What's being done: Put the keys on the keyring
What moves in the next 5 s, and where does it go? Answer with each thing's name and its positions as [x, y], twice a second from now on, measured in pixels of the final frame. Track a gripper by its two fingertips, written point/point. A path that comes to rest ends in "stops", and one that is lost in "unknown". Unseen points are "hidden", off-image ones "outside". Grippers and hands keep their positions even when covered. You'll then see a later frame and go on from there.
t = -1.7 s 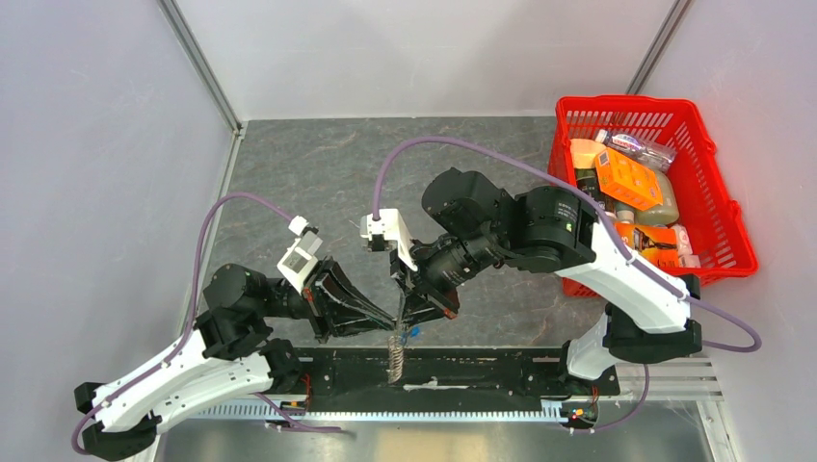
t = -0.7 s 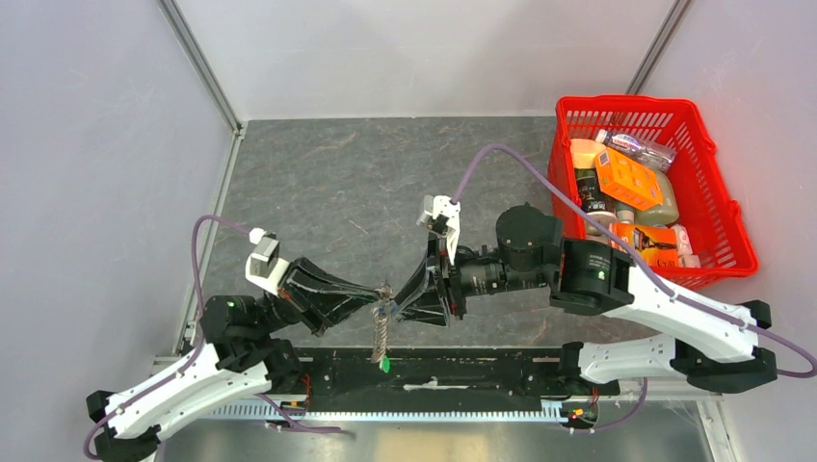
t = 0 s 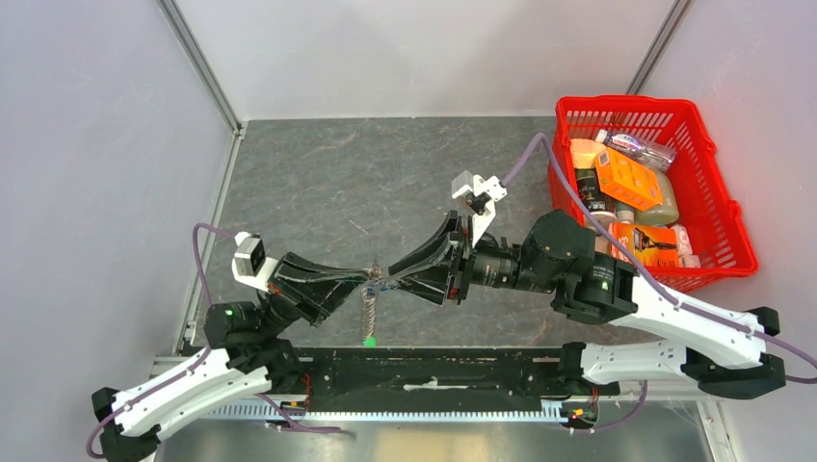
metal keyring holder with rings: [371, 299] [369, 293] [366, 287] [363, 288] [360, 290] [359, 290] [357, 288] [359, 278] [379, 309] [401, 342] [413, 348]
blue-capped key: [375, 290] [374, 285] [373, 279] [374, 279] [376, 279] [377, 278] [374, 277] [376, 275] [392, 299] [408, 326] [416, 336]
green-capped key: [370, 341] [371, 334] [372, 327] [369, 328] [365, 331] [358, 329] [354, 332] [354, 319] [375, 353] [398, 390] [424, 381]
robot's left gripper: [366, 272]/[366, 272] [361, 266]/[361, 266] [359, 261]/[359, 261] [355, 259]/[355, 259] [354, 258]/[354, 258] [355, 258]/[355, 258] [356, 258]/[356, 258] [355, 259]/[355, 259] [357, 265]/[356, 269] [385, 283]/[383, 287] [393, 309]/[392, 313]
robot's right gripper: [386, 279]/[388, 268] [375, 273]/[377, 266] [367, 270]/[369, 264] [363, 265]/[365, 260] [362, 261]/[365, 254] [362, 260]/[365, 253] [361, 260]/[362, 255] [362, 257]/[362, 257] [391, 280]/[391, 280] [410, 311]/[410, 311] [409, 323]/[409, 323]

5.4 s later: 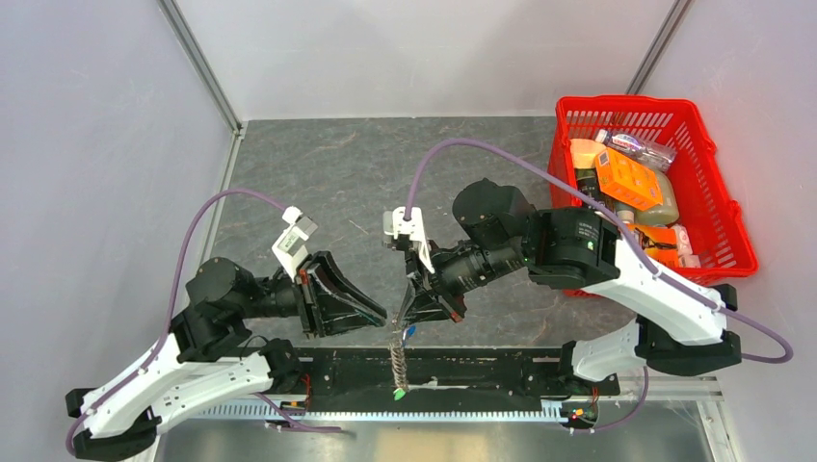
metal keyring holder with rings: [400, 347] [393, 337] [392, 335] [389, 340] [379, 344] [379, 335] [380, 331] stops
blue-capped key: [408, 333] [400, 332] [398, 329] [399, 330] [389, 334] [386, 317] [389, 309] [391, 309] [387, 314] stops
green-capped key: [400, 393] [401, 380] [402, 371] [391, 387] [381, 389] [385, 373] stops
robot's left gripper: [387, 313]/[386, 318] [387, 314]/[385, 319] [389, 318]/[389, 318] [386, 318]/[386, 318] [376, 318]/[376, 318] [373, 307]/[373, 307] [375, 302]/[375, 302] stops
robot's right gripper: [399, 322]/[399, 322] [392, 320]/[392, 320] [389, 319]/[389, 319] [387, 318]/[387, 318] [391, 324]/[389, 310] [388, 321]/[387, 305] [398, 312]/[397, 292] [396, 310]/[394, 289] [388, 310]/[387, 298] [387, 306]/[387, 306] [386, 308]/[386, 308]

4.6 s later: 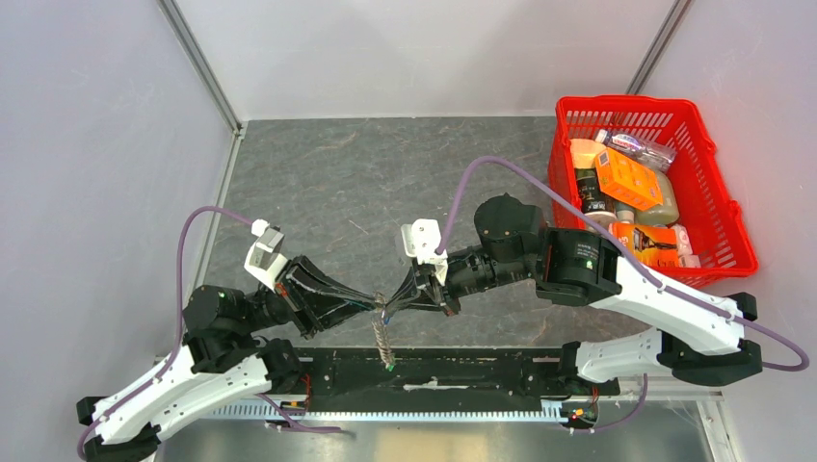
metal keyring holder with rings: [382, 328] [377, 327] [374, 321] [370, 320] [364, 320] [359, 318] [353, 321] [346, 322] [349, 314] [352, 316] [363, 329]
blue-capped key: [386, 318] [383, 318] [379, 314] [379, 307] [376, 303] [368, 307] [362, 309] [356, 313] [357, 311] [358, 310] [373, 317]
green-capped key: [391, 365] [384, 368] [377, 358] [376, 359] [373, 362] [369, 360] [364, 364] [352, 365] [358, 349] [354, 355] [363, 375]
robot's left gripper: [376, 300]/[376, 300] [375, 296]/[375, 296] [373, 289]/[373, 289] [370, 286]/[370, 286] [361, 288]/[361, 288] [354, 288]/[354, 288] [348, 286]/[348, 286] [346, 284]/[346, 284] [346, 284]/[346, 284] [348, 285]/[348, 285] [351, 291]/[349, 296]
robot's right gripper: [387, 306]/[387, 306] [386, 308]/[386, 308] [385, 310]/[385, 310] [388, 319]/[386, 303] [385, 299]/[387, 281] [368, 294]/[372, 280] [358, 297]/[361, 285] [354, 301]/[356, 294] [354, 299]/[355, 292] [356, 295]/[356, 295] [372, 302]/[372, 302]

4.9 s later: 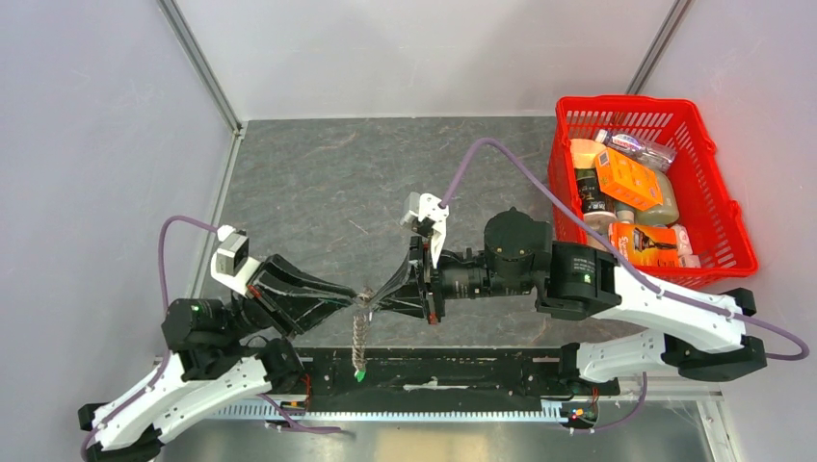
metal keyring holder with rings: [361, 328] [378, 340] [377, 361] [377, 358] [378, 352] [378, 347] [377, 345] [379, 339] [376, 331] stops
blue-capped key: [370, 315] [395, 330] [388, 352] [390, 350] [385, 346] [383, 345] [380, 338] [382, 317] [378, 308] [381, 310] [379, 325]
green-capped key: [360, 374] [382, 382] [383, 406] [387, 407] [387, 399] hidden [391, 391] [396, 369] [389, 362] [383, 370] [382, 377]
robot's left gripper: [354, 291]/[353, 294] [353, 294]/[350, 302] [369, 309]/[366, 318] [376, 319]/[373, 327] [375, 325]/[374, 329] [375, 329]/[375, 329] [371, 320]/[371, 320] [374, 309]/[374, 309] [371, 300]/[371, 300] stops
robot's right gripper: [369, 301]/[369, 301] [389, 318]/[389, 318] [379, 344]/[379, 344] [380, 342]/[380, 342] [378, 338]/[378, 338] [378, 336]/[378, 336] [377, 329]/[377, 327] [389, 324]/[390, 309] [392, 324]/[392, 301] [385, 321]/[383, 299] [379, 310]/[379, 310]

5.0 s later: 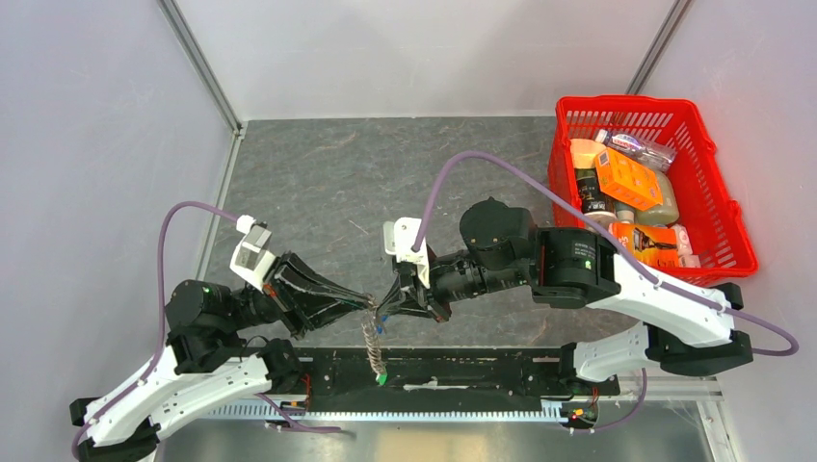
metal keyring holder with rings: [373, 334] [377, 332] [370, 323] [364, 316] [364, 312] [367, 297] [374, 285] [375, 283] stops
blue-capped key: [379, 327] [375, 315] hidden hidden hidden [381, 282] [387, 271] [384, 262] stops
green-capped key: [382, 378] [398, 368] [376, 362] [360, 355] [371, 344] [379, 336] [384, 325] [385, 329] [383, 321] [380, 311] [380, 323]
robot's left gripper: [369, 299]/[369, 299] [367, 295]/[367, 295] [365, 285]/[365, 285] [366, 278]/[366, 278] [364, 273]/[364, 273] [364, 264]/[364, 264] [368, 250]/[368, 250] [368, 242]/[368, 242] stops
robot's right gripper: [379, 310]/[379, 310] [377, 311]/[377, 311] [376, 310]/[376, 310] [372, 306]/[372, 306] [370, 300]/[370, 300] [412, 302]/[417, 278] [436, 288]/[451, 264] [416, 294]/[434, 273] [374, 283]/[393, 269] [372, 265]/[388, 258] [368, 272]/[381, 268]

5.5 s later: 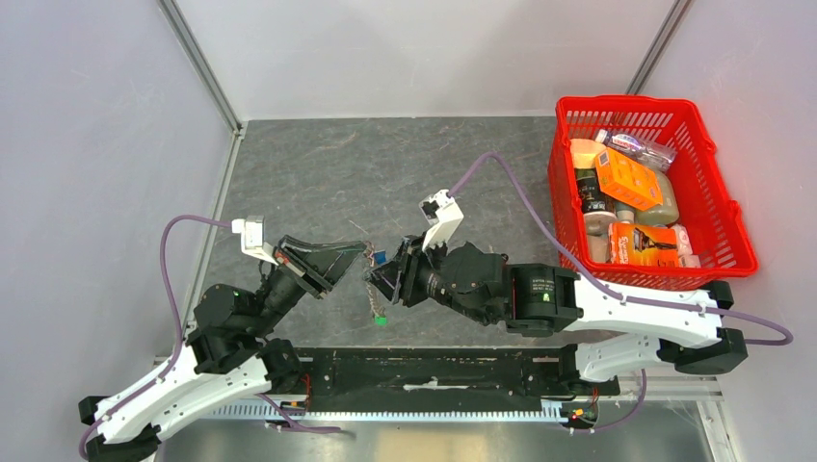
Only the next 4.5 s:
metal keyring holder with rings: [370, 278] [371, 276] [371, 276] [369, 277] [370, 277] [375, 277] [387, 283] [385, 306] [364, 352] [359, 364]
blue-capped key: [379, 258] [379, 255] [379, 256] [379, 257] [379, 255] [378, 256] hidden hidden [325, 348] [325, 348]
green-capped key: [380, 320] [382, 311] [380, 309] [377, 315] [381, 314] [388, 314] [405, 317] [412, 327] [401, 348] [398, 354]
robot's left gripper: [364, 241]/[364, 241] [364, 241]/[364, 241] [364, 241]/[364, 241] [364, 241]/[364, 241] [365, 242]/[365, 242] [364, 243]/[364, 243] [364, 253]/[364, 253] [366, 256]/[367, 257] [357, 260]/[358, 262] [360, 270]/[362, 272]
robot's right gripper: [366, 272]/[375, 269] [366, 269]/[373, 266] [366, 269]/[374, 267] [368, 269]/[373, 267] [371, 264]/[374, 263] [373, 263]/[373, 263] [388, 263]/[388, 263] [389, 268]/[389, 268] [409, 271]/[409, 271] [403, 301]/[416, 298]

